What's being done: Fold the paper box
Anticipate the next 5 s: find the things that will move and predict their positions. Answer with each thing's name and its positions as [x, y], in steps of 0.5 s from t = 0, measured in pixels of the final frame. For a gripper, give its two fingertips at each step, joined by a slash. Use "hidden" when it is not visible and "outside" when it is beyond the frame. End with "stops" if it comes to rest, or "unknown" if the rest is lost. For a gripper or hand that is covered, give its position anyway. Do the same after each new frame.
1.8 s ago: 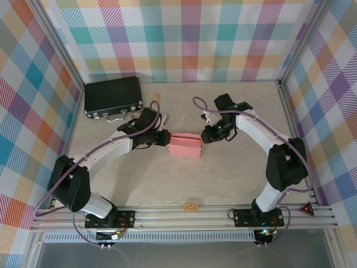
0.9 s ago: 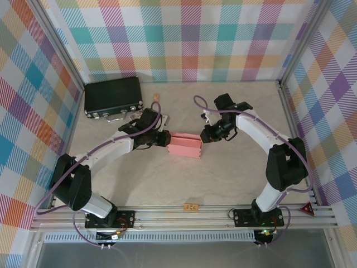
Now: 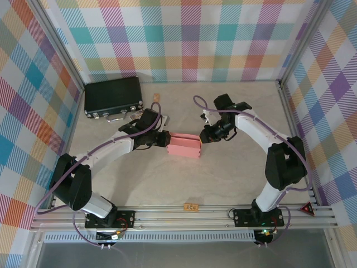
robot's left gripper: [166, 139]/[169, 140] [166, 140]/[168, 141] [166, 140]/[168, 141] [166, 140]/[167, 141] [165, 140]/[167, 140] [165, 140]/[167, 140] [165, 140]/[167, 141] [164, 140]/[167, 141] [160, 142]/[166, 143] [157, 136]/[165, 137] [158, 131]/[167, 132]

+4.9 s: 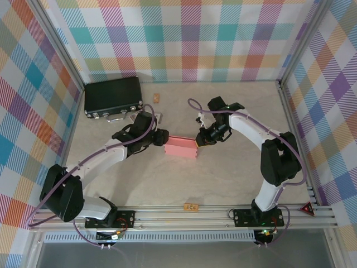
robot's right gripper: [197, 146]/[199, 146] [197, 146]/[199, 146] [196, 147]/[200, 146] [195, 142]/[202, 141] [195, 142]/[201, 141] [195, 147]/[201, 146] [196, 146]/[204, 144] [191, 147]/[198, 139] [187, 149]/[192, 137] [186, 152]/[189, 143] [186, 147]/[188, 140]

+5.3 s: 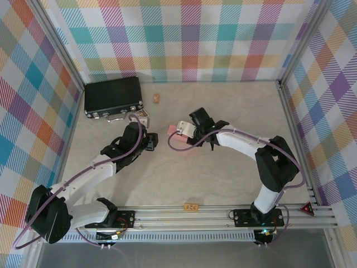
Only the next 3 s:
pink paper box: [184, 136] [189, 131] [192, 133] stops
robot's left gripper: [146, 135]/[154, 136] [140, 138]/[148, 138] [137, 138]/[146, 138] [125, 138]/[143, 138] [113, 137]/[133, 137] [120, 132]/[138, 133] [115, 134]/[134, 133]
robot's right gripper: [190, 140]/[192, 132] [196, 134]/[197, 126] [196, 148]/[198, 135] [200, 138]/[208, 126] [239, 127]/[255, 126] [241, 128]/[256, 129] [237, 131]/[253, 132]

